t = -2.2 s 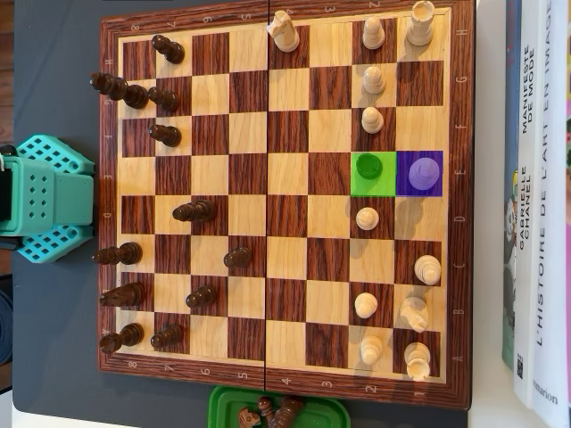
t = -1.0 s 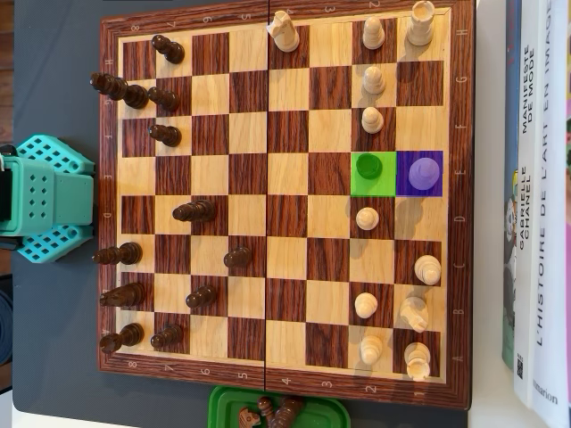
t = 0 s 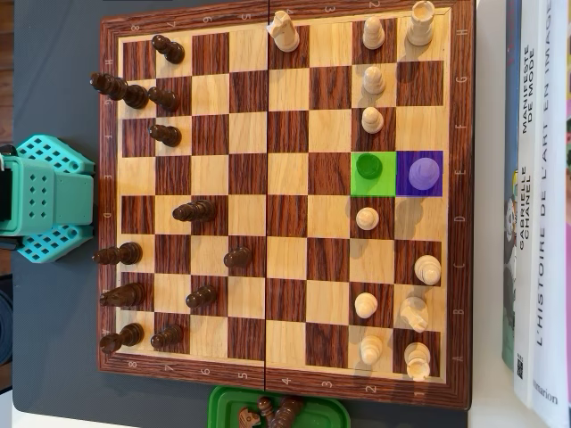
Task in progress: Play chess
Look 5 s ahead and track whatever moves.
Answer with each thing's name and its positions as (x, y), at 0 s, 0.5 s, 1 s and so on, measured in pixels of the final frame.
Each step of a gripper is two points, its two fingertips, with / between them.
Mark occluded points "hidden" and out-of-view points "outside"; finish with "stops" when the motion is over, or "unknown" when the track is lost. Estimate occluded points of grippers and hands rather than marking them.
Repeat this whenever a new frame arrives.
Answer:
gripper: outside outside outside (116, 146)/(113, 186) (183, 176)/(183, 211) (301, 150)/(306, 180) (328, 150)/(335, 178) (353, 149)/(360, 176) (357, 132)/(365, 158) (375, 133)/(382, 159) (372, 141)/(379, 166)

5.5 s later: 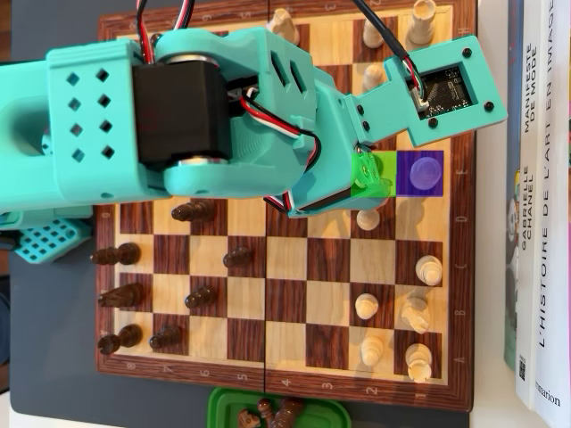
dark brown chess rook: (368, 166) (368, 166) (368, 166) hidden hidden hidden hidden (234, 422) (241, 422) stops
gripper: (372, 141)/(379, 166) (373, 147)/(379, 172) (372, 147)/(374, 154) (363, 145)/(365, 153) (290, 168)/(291, 178) (224, 311)/(222, 320) (185, 379)/(183, 387) (217, 408)/(215, 415) (229, 417)/(227, 425) (236, 409)/(233, 421) (237, 408)/outside

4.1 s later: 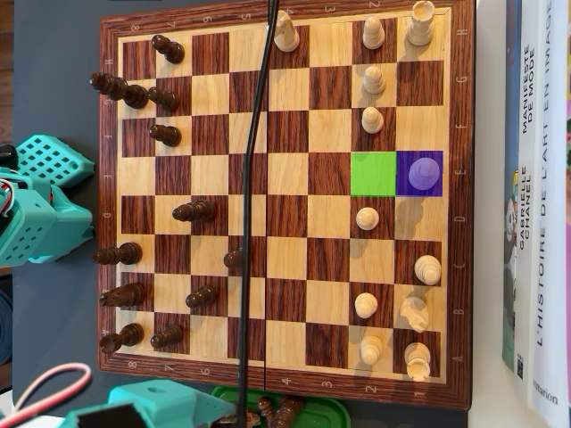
dark brown chess rook: (240, 423) (239, 421) (245, 422) (250, 422) stops
gripper: (229, 417)/(227, 426) (236, 409)/(233, 421) (239, 405)/outside (248, 332)/(244, 366) (242, 153)/(247, 185) (328, 123)/(335, 155) (378, 122)/(386, 153) (403, 130)/(412, 162) (408, 137)/(417, 169) (420, 138)/(428, 170) (426, 140)/(434, 171)

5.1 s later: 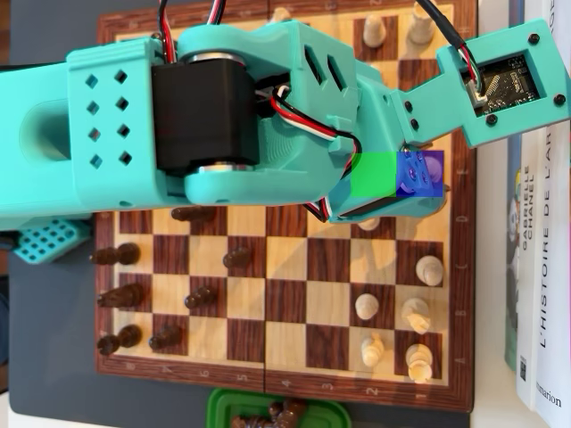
white chess king: (425, 173) (425, 173) (425, 172) (424, 170) (422, 169) (402, 167) (369, 158) (358, 156) (364, 160) (366, 161) (365, 166)
gripper: (426, 140)/(434, 171) (426, 140)/(434, 171) (425, 140)/(432, 164) (425, 144)/(429, 157) (425, 144)/(428, 155) (399, 143)/(402, 155) (361, 136)/(363, 147) (354, 125)/(356, 137) (367, 133)/(369, 145) (365, 139)/(368, 150) (366, 142)/(369, 156)

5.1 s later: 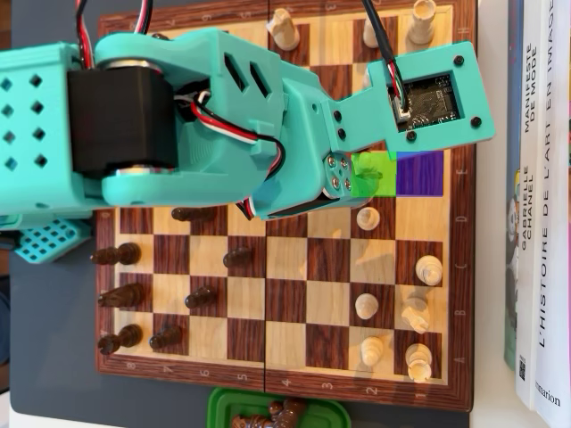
gripper: (366, 144)/(369, 158) (366, 144)/(369, 161) (366, 141)/(370, 166) (367, 128)/(372, 154) (359, 121)/(364, 155) (236, 153)/(234, 208) outside outside outside outside outside

